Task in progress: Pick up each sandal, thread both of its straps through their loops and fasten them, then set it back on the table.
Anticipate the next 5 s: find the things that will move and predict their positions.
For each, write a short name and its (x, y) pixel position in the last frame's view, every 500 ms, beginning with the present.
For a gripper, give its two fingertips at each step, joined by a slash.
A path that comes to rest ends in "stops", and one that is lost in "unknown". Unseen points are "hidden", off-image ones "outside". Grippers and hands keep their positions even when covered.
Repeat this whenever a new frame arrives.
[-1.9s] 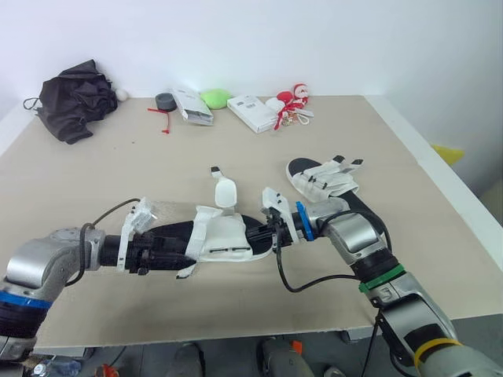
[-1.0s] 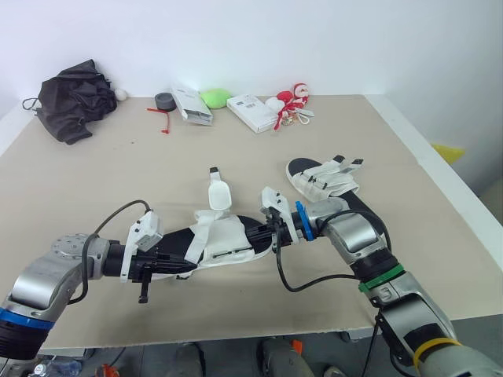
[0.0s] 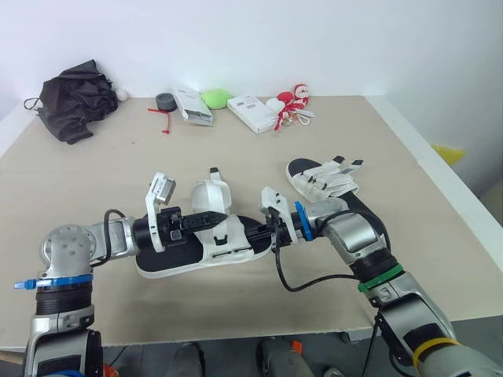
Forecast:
left gripper: (227, 216)/(225, 218) (229, 229)/(226, 231) (229, 242)/(228, 244) (215, 248)/(214, 253) (192, 249)/(192, 258) (184, 253)/(185, 263) (201, 261)/(202, 268) (218, 269)/(219, 274) (229, 276)/(229, 280) (228, 292)/(227, 298) (231, 238)/(230, 243)

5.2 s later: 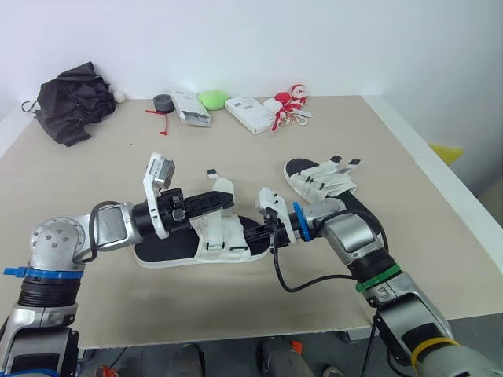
left gripper: (233, 198)/(233, 203) (224, 202)/(223, 205) (210, 191)/(205, 207) (217, 179)/(212, 193) (225, 168)/(219, 179) (225, 157)/(221, 164) (228, 161)/(226, 164) (236, 217)/(236, 224) (222, 249)/(222, 268) (214, 279)/(218, 293) (226, 285)/(231, 300)

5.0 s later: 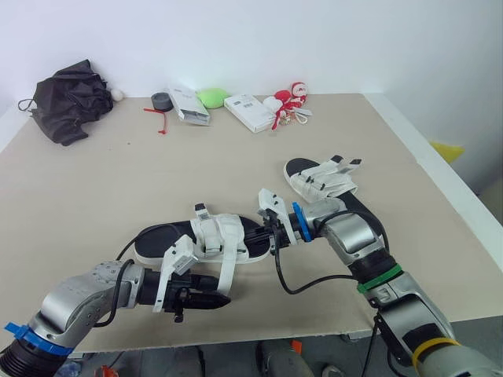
left gripper: (226, 285)/(231, 300) (238, 281)/(237, 284) (244, 203)/(241, 207) (249, 233)/(247, 235) (248, 235)/(246, 237) (249, 230)/(247, 232) (248, 233)/(246, 236) (246, 237)/(245, 239) (243, 244)/(242, 246) (246, 244)/(244, 246) (245, 251)/(245, 256)

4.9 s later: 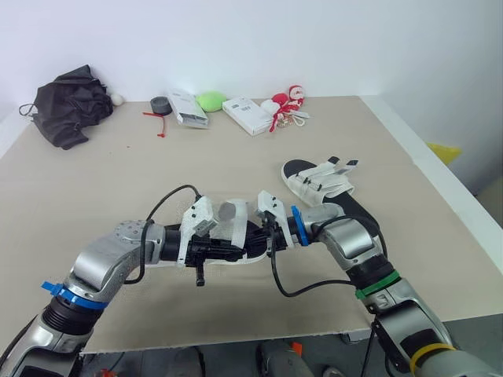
left gripper: (246, 251)/(244, 254) (245, 250)/(249, 260) (251, 241)/(249, 243) (248, 230)/(245, 233) (244, 238)/(242, 241) (241, 238)/(242, 247) (239, 238)/(242, 252) (233, 242)/(238, 261) (222, 252)/(226, 274) (211, 262)/(215, 287) (229, 263)/(237, 285)

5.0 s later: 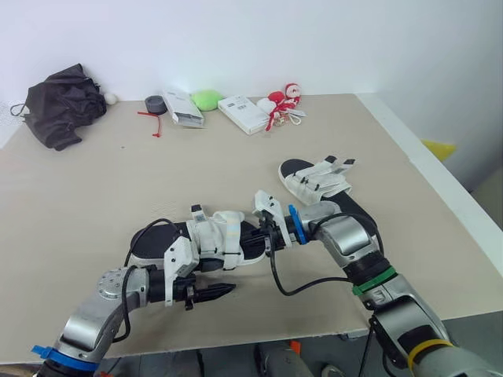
white sandal with black insole: (199, 241) (200, 240) (198, 242) (198, 242) (200, 235) (201, 235) (201, 234) (203, 234) (207, 233) (210, 232) (211, 234)
left gripper: (229, 263)/(237, 285) (237, 265)/(237, 268) (233, 293)/(232, 297) (244, 289)/(243, 293) (255, 276)/(253, 280) (251, 249)/(249, 254) (247, 223)/(245, 227) (234, 207)/(235, 215) (215, 197)/(221, 214) (196, 188)/(207, 212) (178, 224)/(187, 254)
right gripper: (229, 239)/(229, 243) (230, 238)/(231, 242) (229, 239)/(229, 243) (229, 239)/(229, 243) (231, 236)/(232, 240) (231, 237)/(232, 241) (230, 238)/(231, 242) (233, 236)/(234, 240) (238, 233)/(238, 237) (242, 230)/(243, 234) (292, 227)/(292, 230)

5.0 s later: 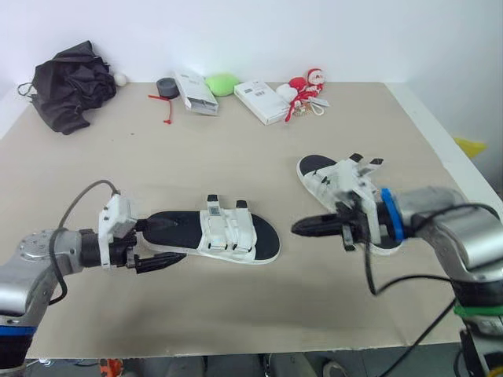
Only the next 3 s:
white sandal with black insole: (211, 234) (215, 231) (213, 231) (143, 197) (107, 181) (105, 183) (103, 184)
left gripper: (178, 224)/(187, 254) (208, 233)/(217, 264) (220, 240)/(223, 248) (156, 194)/(160, 197) (125, 184)/(133, 188) (127, 208)/(141, 213) (129, 231)/(149, 238)
right gripper: (292, 227)/(292, 230) (283, 236)/(283, 240) (279, 229)/(279, 233) (265, 198)/(265, 202) (262, 190)/(262, 193) (267, 200)/(267, 204) (272, 211)/(272, 214)

